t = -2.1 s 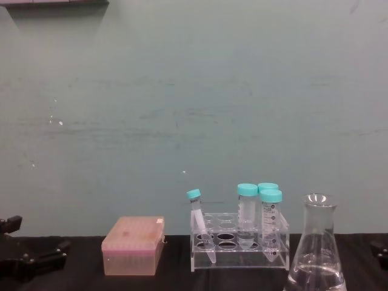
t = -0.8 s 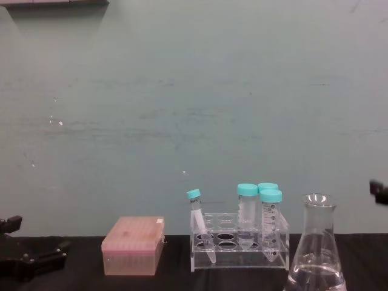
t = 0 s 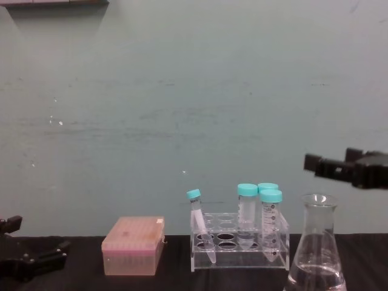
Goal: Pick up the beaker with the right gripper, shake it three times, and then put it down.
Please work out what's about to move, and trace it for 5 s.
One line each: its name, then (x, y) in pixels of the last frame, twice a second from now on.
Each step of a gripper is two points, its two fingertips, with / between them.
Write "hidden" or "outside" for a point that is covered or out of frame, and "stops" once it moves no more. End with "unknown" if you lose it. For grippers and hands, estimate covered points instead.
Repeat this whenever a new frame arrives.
clear glass conical flask with liquid: (316, 259) (316, 259) (316, 259) (316, 259) (316, 259) (316, 259) (316, 259) (318, 259) (319, 252) (318, 230) (312, 206)
robot's right gripper: (305, 174)/(344, 166) (299, 199)/(338, 189) (298, 221)/(338, 210) (297, 233)/(336, 222) (292, 237)/(331, 227) (287, 236)/(327, 225) (292, 234)/(321, 226) (298, 233)/(316, 228) (299, 233)/(317, 228) (298, 185)/(316, 181) (309, 163)/(324, 175)

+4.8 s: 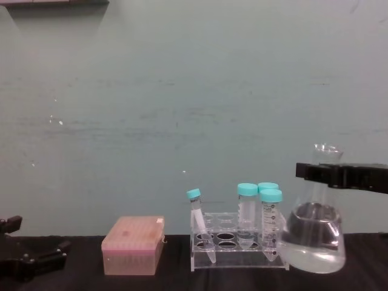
clear glass conical flask with liquid: (316, 212) (306, 196) (333, 197) (361, 199) (361, 213) (346, 223) (331, 230) (326, 230) (322, 231) (324, 228) (336, 219)
robot's right gripper: (298, 179)/(316, 179) (329, 157)/(339, 176) (320, 181)/(339, 186) (337, 198)/(349, 176) (334, 202)/(348, 184) (311, 197)/(330, 189) (307, 203)/(325, 197) (307, 204)/(326, 197) (307, 204)/(325, 197) (299, 176)/(313, 188) (301, 172)/(311, 191)

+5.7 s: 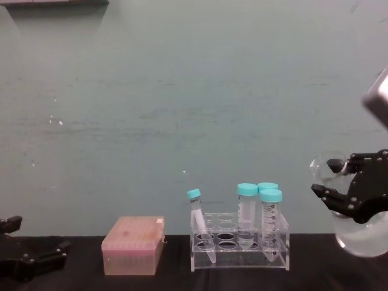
clear glass conical flask with liquid: (353, 207) (358, 199) (335, 204) (327, 216) (327, 219) (327, 218) (299, 202) (283, 193) (326, 202) (361, 201) (356, 201)
robot's right gripper: (318, 198)/(331, 177) (324, 205)/(333, 180) (309, 179)/(327, 170) (306, 186)/(324, 182) (305, 189)/(324, 184) (305, 189)/(324, 184) (297, 172)/(314, 179) (303, 138)/(309, 160) (310, 179)/(329, 175) (333, 190)/(346, 170) (324, 181)/(341, 169)

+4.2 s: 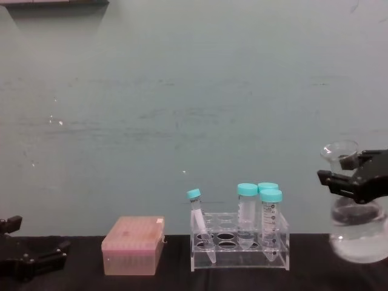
clear glass conical flask with liquid: (354, 206) (366, 197) (349, 204) (332, 211) (327, 215) (327, 215) (327, 215) (327, 214) (331, 214) (343, 218) (348, 223)
robot's right gripper: (324, 186)/(340, 172) (333, 190)/(346, 169) (317, 174)/(335, 171) (308, 179)/(327, 181) (309, 181)/(328, 180) (308, 182)/(328, 181) (309, 182)/(328, 180) (309, 182)/(328, 180) (310, 181)/(329, 179) (324, 185)/(343, 185) (333, 187)/(351, 185)

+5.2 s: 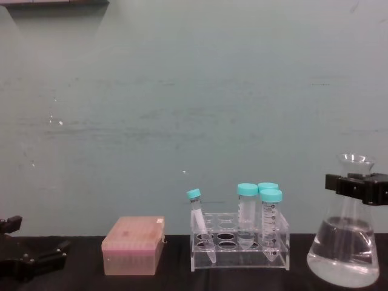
clear glass conical flask with liquid: (347, 224) (336, 235) (332, 241) (325, 244) (324, 250) (321, 253) (318, 254) (317, 256) stops
robot's right gripper: (328, 192)/(345, 188) (316, 204)/(333, 201) (312, 209)/(330, 206) (306, 213)/(324, 210) (306, 219)/(323, 217) (302, 223)/(320, 220) (298, 224)/(316, 221) (298, 226)/(315, 224) stops

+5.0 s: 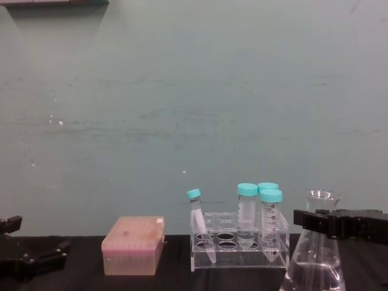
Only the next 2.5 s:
robot's right gripper: (296, 227)/(314, 225) (289, 228)/(321, 223) (286, 229)/(325, 223) (287, 188)/(324, 184) (366, 166)/outside (374, 213)/outside

